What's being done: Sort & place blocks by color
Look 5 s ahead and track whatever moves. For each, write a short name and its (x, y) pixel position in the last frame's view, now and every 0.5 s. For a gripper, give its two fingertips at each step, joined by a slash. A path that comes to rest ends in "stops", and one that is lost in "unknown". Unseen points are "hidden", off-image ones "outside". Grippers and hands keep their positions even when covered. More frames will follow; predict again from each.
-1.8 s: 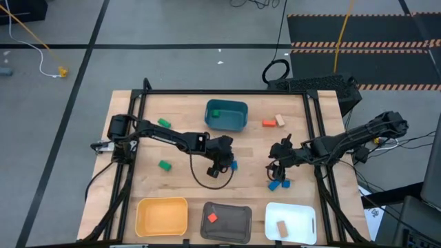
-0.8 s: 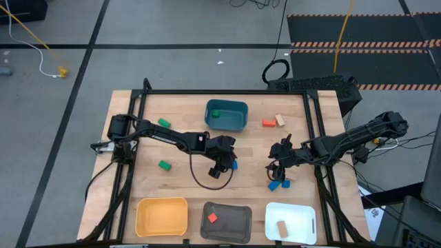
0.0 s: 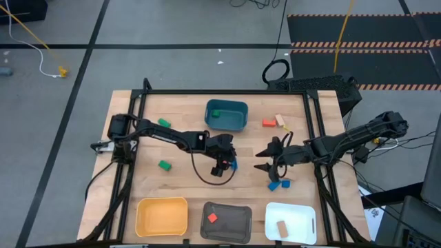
robot's left gripper: (235, 155)/(233, 164) (235, 150)/(232, 160) (235, 144)/(233, 154) stops
robot's right gripper: (254, 165)/(255, 155) (250, 163)/(251, 154) (249, 159)/(250, 150) (249, 155)/(252, 147) (253, 157)/(254, 147) (253, 160)/(253, 149) (253, 161)/(254, 152) (257, 158)/(259, 148) (280, 174)/(286, 167) (283, 185)/(288, 178) (283, 189)/(287, 181)

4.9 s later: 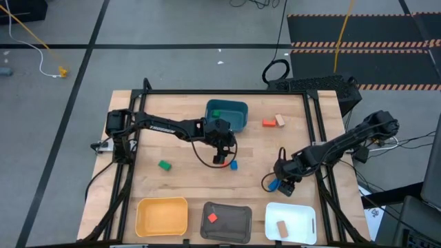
blue cube: hidden hidden hidden hidden (273, 166) (263, 143) (254, 140) (250, 140) (249, 139) (247, 135) hidden
robot's left gripper: (235, 144)/(234, 153) (236, 148)/(234, 157) (236, 148)/(234, 158) (236, 148)/(234, 158) (238, 148)/(236, 157) (249, 144)/(250, 152) (251, 136)/(253, 144) (252, 134)/(254, 140) (253, 135)/(254, 138) (252, 133)/(252, 136) (237, 145)/(237, 148)
robot's right gripper: (284, 189)/(288, 182) (282, 190)/(285, 182) (284, 186)/(285, 180) (283, 186)/(284, 181) (269, 169)/(270, 164) (260, 141)/(262, 136) (251, 142)/(253, 137) (246, 143)/(247, 138) (245, 140)/(247, 135) (247, 141)/(250, 131) (257, 137)/(263, 128)

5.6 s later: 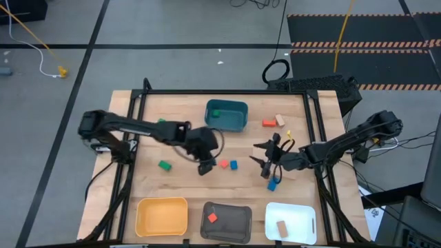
long wooden block: (283, 174) (283, 174) (283, 174) (283, 174) (283, 174) (283, 174) (283, 174) (283, 174) (283, 174) (283, 174) (280, 182)
robot's left gripper: (214, 161)/(215, 164) (188, 188)/(190, 191) (172, 203)/(175, 206) (170, 203)/(176, 209) (179, 188)/(188, 195) (193, 161)/(201, 170) (197, 149)/(204, 158) stops
robot's right gripper: (249, 156)/(253, 146) (251, 169)/(252, 160) (254, 169)/(256, 160) (257, 172)/(259, 163) (270, 162)/(274, 154) (284, 168)/(289, 161) (279, 175)/(284, 166) (277, 176)/(282, 165) (279, 175)/(283, 166) (279, 171)/(281, 167) (272, 166)/(274, 162)

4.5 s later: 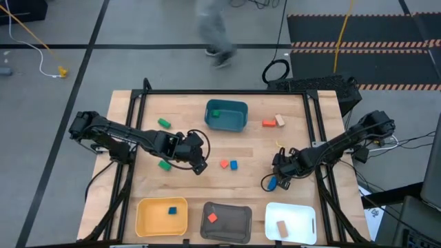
long wooden block: (283, 174) (280, 182) (276, 190) (284, 208) (285, 212) stops
robot's left gripper: (197, 148)/(204, 157) (197, 148)/(204, 157) (197, 148)/(204, 157) (197, 148)/(204, 157) (196, 148)/(203, 158) (168, 152)/(176, 161) (163, 159)/(164, 171) (167, 160)/(167, 171) (168, 160)/(169, 171) (168, 161)/(168, 172) (167, 166)/(169, 171)
robot's right gripper: (279, 171)/(281, 167) (272, 166)/(274, 162) (273, 194)/(271, 189) (286, 218)/(285, 213) (285, 218)/(285, 211) (280, 212)/(279, 204) (270, 196)/(267, 187) (268, 192)/(266, 183) stops

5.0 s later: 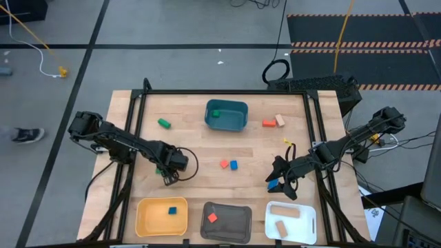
green rectangular block: (161, 168) (163, 167) (165, 165) (170, 164) (170, 165) (169, 165) (169, 165) hidden hidden hidden hidden
robot's left gripper: (167, 166)/(169, 171) (168, 160)/(171, 166) (171, 161)/(174, 165) (186, 156)/(189, 160) (192, 157)/(193, 157) (184, 167)/(189, 171) (167, 165)/(173, 168) (165, 165)/(172, 168) (168, 166)/(175, 167) (167, 167)/(172, 168) (179, 161)/(184, 163)

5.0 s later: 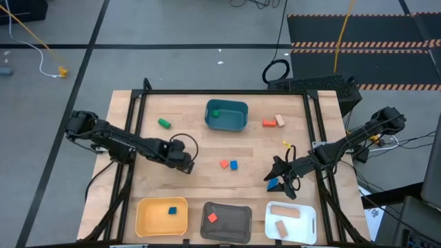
green rectangular block: hidden (207, 135) (212, 112) (215, 114) (218, 116) (221, 118) stops
short wooden block: (280, 120) (280, 120) (280, 120) (280, 120) (280, 120) (280, 120) (280, 120) (280, 120) (278, 121) (274, 128) (270, 134)
robot's left gripper: (179, 161)/(184, 163) (208, 131)/(212, 134) (210, 111)/(213, 113) (211, 111)/(218, 115) (226, 116)/(229, 122) (232, 130)/(232, 138) (233, 133)/(232, 141) (233, 133)/(232, 141) (233, 135)/(232, 144) (232, 142)/(231, 151) (232, 142)/(231, 151)
robot's right gripper: (266, 190)/(264, 180) (260, 181)/(259, 171) (254, 155)/(257, 146) (255, 142)/(260, 133) (271, 124)/(279, 118) (276, 123)/(284, 118) (277, 121)/(285, 118) (274, 122)/(282, 119) (277, 121)/(281, 119) (276, 119)/(280, 117) (268, 123)/(270, 121)

